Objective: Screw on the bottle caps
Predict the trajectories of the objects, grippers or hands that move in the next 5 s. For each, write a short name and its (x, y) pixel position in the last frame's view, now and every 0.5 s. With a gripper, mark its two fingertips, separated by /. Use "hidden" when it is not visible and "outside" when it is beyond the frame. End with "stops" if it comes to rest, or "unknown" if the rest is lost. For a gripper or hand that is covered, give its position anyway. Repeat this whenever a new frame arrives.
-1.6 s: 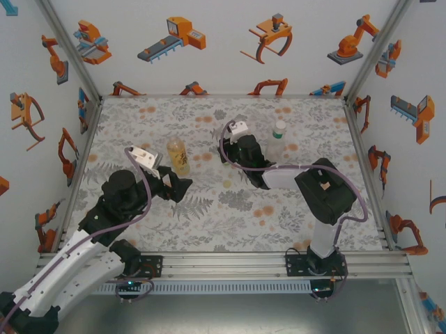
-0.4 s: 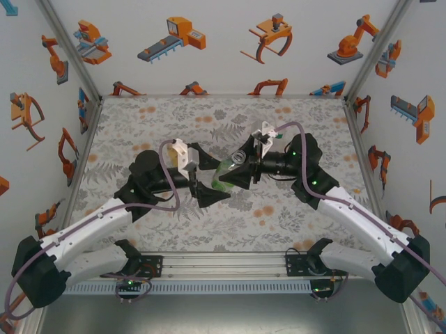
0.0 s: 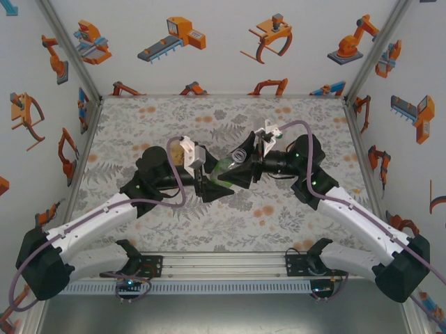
clear bottle with green label: (226, 170) (220, 165) (211, 160) (204, 157) stops
robot's left gripper: (231, 166)/(232, 184) (230, 166)/(232, 181) (210, 156)/(217, 168) (203, 156)/(211, 168) stops
robot's right gripper: (222, 164)/(223, 151) (225, 166)/(228, 148) (240, 156)/(252, 145) (248, 162)/(262, 161) (244, 175)/(256, 174) (239, 183)/(250, 182) (236, 182)/(247, 180) (236, 180)/(247, 179) (237, 183)/(248, 181) (240, 184)/(245, 183) (245, 182)/(251, 183)

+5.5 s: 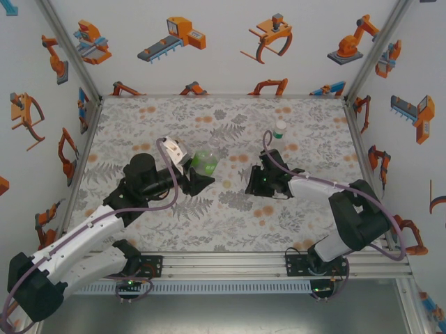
robot's right gripper: (248, 182)/(256, 184) (251, 183)/(259, 184) (244, 180)/(253, 179) (242, 180)/(251, 180) (241, 183)/(250, 182) (243, 184)/(247, 184) (248, 183)/(252, 185) (254, 181)/(261, 185) (244, 184)/(254, 185) stops

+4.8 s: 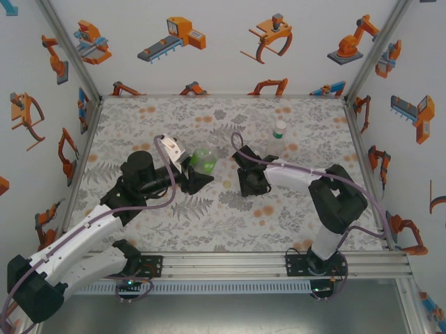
clear bottle with green label: (205, 158) (206, 159) (207, 171) (210, 182) (212, 193) (213, 194) (213, 195) (213, 196) (213, 197) (213, 194) (211, 186)
translucent white bottle cap: hidden hidden hidden (244, 177) (243, 186) (237, 189) (234, 190) (233, 192) (233, 193) (232, 189) (230, 176)
robot's left gripper: (205, 157)/(212, 169) (206, 158)/(213, 169) (210, 166)/(216, 179) (211, 177)/(213, 193) (211, 188)/(211, 205) (212, 189)/(211, 206) (213, 189)/(212, 206) (214, 191)/(213, 208) (216, 195)/(214, 211) (215, 191)/(214, 207) (212, 179)/(215, 194)
robot's right gripper: (244, 185)/(254, 184) (244, 185)/(252, 184) (242, 171)/(250, 169) (240, 168)/(245, 162) (241, 186)/(242, 174) (234, 189)/(234, 178) (232, 188)/(231, 177) (230, 192)/(229, 180) (230, 196)/(229, 185) (226, 189)/(227, 179) (227, 162)/(233, 161)

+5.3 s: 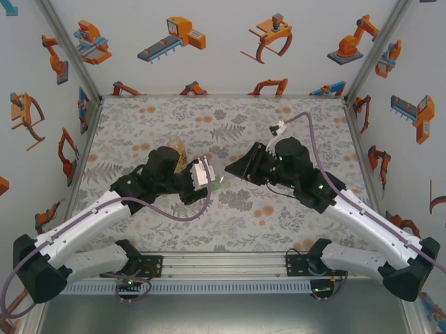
clear bottle with green label: (210, 181) (213, 189) (216, 195) (217, 197) (217, 198) (215, 194) (217, 187) (219, 181) (217, 190) (216, 198) (215, 193)
translucent white bottle cap: (228, 169) (232, 180) (235, 190) (237, 192) (237, 192) (236, 186) (236, 180) (236, 173) (236, 183) (236, 193) (234, 186)
robot's left gripper: (212, 176)/(215, 191) (220, 178)/(221, 194) (222, 190)/(221, 206) (222, 195)/(220, 210) (223, 196)/(220, 211) (220, 185)/(220, 201) (216, 168)/(220, 183) (223, 174)/(224, 190) (222, 194)/(219, 209) stops
robot's right gripper: (233, 156)/(239, 160) (235, 152)/(249, 155) (238, 185)/(243, 165) (235, 199)/(234, 182) (233, 195)/(232, 183) (230, 175)/(234, 167) (238, 150)/(244, 154) (239, 152)/(250, 148) (236, 192)/(238, 173) (233, 195)/(233, 178) (231, 193)/(231, 179)

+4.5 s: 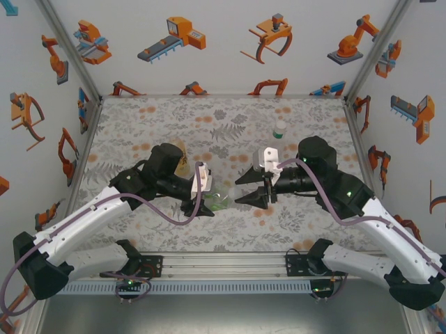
clear bottle with green label: (216, 198) (215, 193) (214, 188) (216, 166) (219, 163) (220, 161) (220, 157) (218, 155) (238, 141) (242, 142) (246, 142)
translucent white bottle cap: (236, 193) (234, 186) (233, 179) (233, 157) (234, 152) hidden hidden hidden hidden hidden hidden
robot's left gripper: (222, 195)/(219, 211) (222, 195)/(219, 210) (218, 181)/(219, 197) (217, 158)/(222, 174) (222, 154)/(227, 169) (225, 150)/(231, 164) (224, 146)/(231, 160) (218, 142)/(230, 162) (191, 143)/(209, 160) (182, 151)/(201, 162) (180, 150)/(198, 160)
robot's right gripper: (233, 195)/(233, 178) (231, 193)/(231, 179) (230, 174)/(233, 165) (238, 146)/(244, 146) (240, 141)/(248, 141) (226, 139)/(241, 138) (219, 137)/(233, 137) (220, 134)/(233, 133) (233, 127)/(247, 126) (238, 131)/(251, 130) (239, 134)/(252, 132)

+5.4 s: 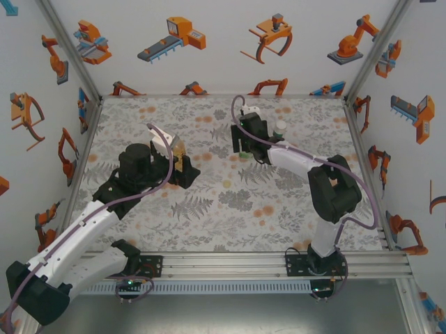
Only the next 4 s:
clear bottle with yellow label: (178, 155) (178, 155) (178, 155) (178, 155) (178, 155) (178, 155) (184, 153) (201, 155) (213, 156)
robot's left gripper: (179, 150)/(198, 160) (176, 147)/(195, 156) (165, 146)/(185, 153) (149, 156)/(171, 163) (138, 164)/(160, 172) (135, 166)/(158, 173) (147, 166)/(169, 175) (172, 155)/(189, 171) (206, 149)/(214, 173)
robot's right gripper: (237, 134)/(254, 132) (243, 131)/(261, 129) (216, 149)/(228, 142) (181, 159)/(193, 145) (167, 144)/(180, 132) (166, 142)/(174, 134) (173, 143)/(182, 133) (189, 143)/(198, 131) (204, 147)/(212, 134)

